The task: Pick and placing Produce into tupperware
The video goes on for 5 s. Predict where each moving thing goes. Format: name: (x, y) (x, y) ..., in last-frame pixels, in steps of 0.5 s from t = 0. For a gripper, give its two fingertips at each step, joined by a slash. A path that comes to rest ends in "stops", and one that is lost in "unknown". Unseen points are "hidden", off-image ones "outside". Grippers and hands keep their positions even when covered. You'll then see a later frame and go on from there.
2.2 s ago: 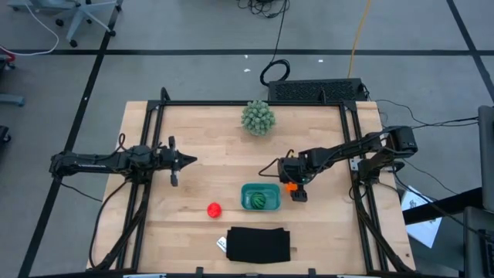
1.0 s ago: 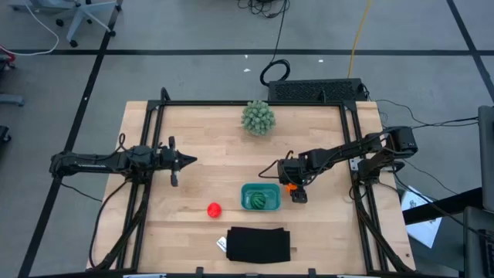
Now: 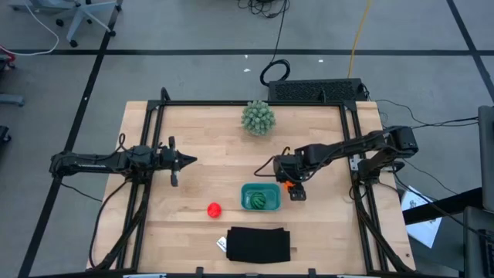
orange fruit: (289, 183) (284, 176) (283, 166) (272, 166) (269, 177) (268, 185) (267, 191) (268, 196) stops
robot's right gripper: (288, 192)/(287, 181) (284, 183)/(283, 171) (282, 175)/(281, 162) (271, 173)/(270, 161) (267, 186)/(266, 173) (267, 189)/(265, 177) (267, 197)/(265, 185) (268, 204)/(267, 193) stops

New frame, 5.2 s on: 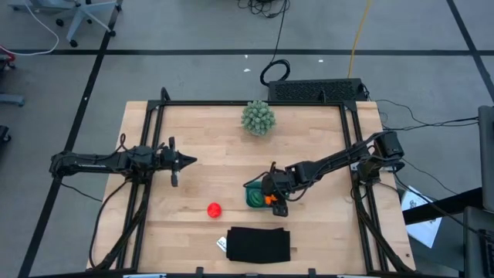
robot's right gripper: (269, 205)/(269, 195) (270, 203)/(270, 192) (271, 206)/(270, 194) (270, 205)/(270, 194) (270, 205)/(270, 194) (270, 206)/(270, 193) (271, 202)/(272, 189) (270, 193)/(270, 183) (268, 179)/(269, 178) (272, 156)/(272, 156) (295, 134)/(295, 134)

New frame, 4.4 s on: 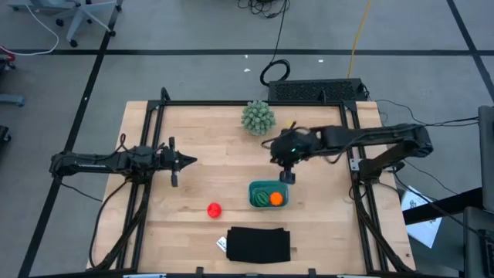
robot's left gripper: (197, 160)/(197, 161) (197, 160)/(197, 161) (197, 160)/(197, 160) (197, 159)/(197, 160) (197, 159)/(197, 160) (197, 159)/(197, 160) (197, 159)/(197, 159) (197, 160)/(197, 160) (197, 161)/(197, 161) (200, 163)/(200, 164) (209, 168)/(209, 169)
robot's right gripper: (271, 161)/(271, 161) (291, 134)/(291, 134) (306, 138)/(306, 138) (314, 142)/(314, 142) (311, 147)/(311, 147) (314, 149)/(314, 149) (312, 151)/(312, 151) stops

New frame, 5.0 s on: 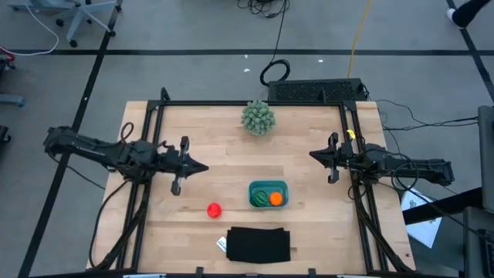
robot's left gripper: (209, 168)/(209, 169) (214, 176)/(214, 176) (217, 186)/(217, 186) (215, 192)/(215, 192) (209, 202)/(210, 202) (210, 198)/(211, 205) (207, 194)/(211, 215) (210, 196)/(215, 218) (204, 195)/(213, 214) (204, 199)/(216, 217) (208, 206)/(217, 224)

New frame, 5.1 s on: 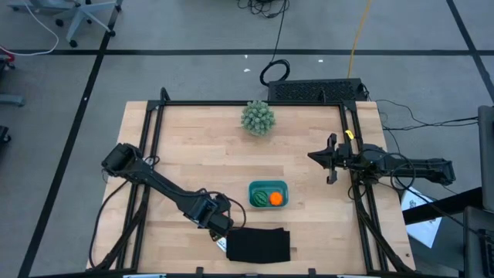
robot's left gripper: (210, 206)/(219, 224) (211, 202)/(220, 221) (210, 200)/(218, 218) (210, 201)/(217, 220) (211, 204)/(217, 217) (213, 205)/(217, 219) (212, 195)/(215, 209) (224, 180)/(226, 196) (219, 156)/(222, 172) (215, 141)/(219, 158) (220, 139)/(222, 155)

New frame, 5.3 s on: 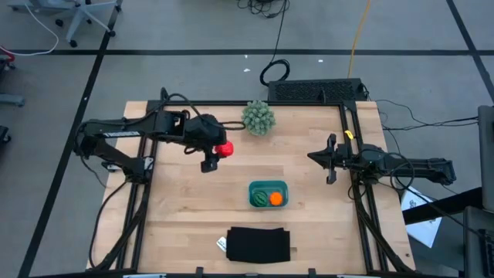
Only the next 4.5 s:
red fruit: (224, 149) (234, 157) (241, 163) (245, 164) (248, 166) (259, 166) (270, 173) (270, 180) (271, 184) (272, 189)
robot's left gripper: (224, 140)/(225, 155) (234, 149)/(233, 164) (243, 154)/(241, 169) (248, 157)/(244, 172) (252, 158)/(249, 173) (260, 157)/(257, 172) (274, 165)/(271, 179) (272, 174)/(267, 188) (275, 177)/(269, 190) (276, 182)/(270, 195)

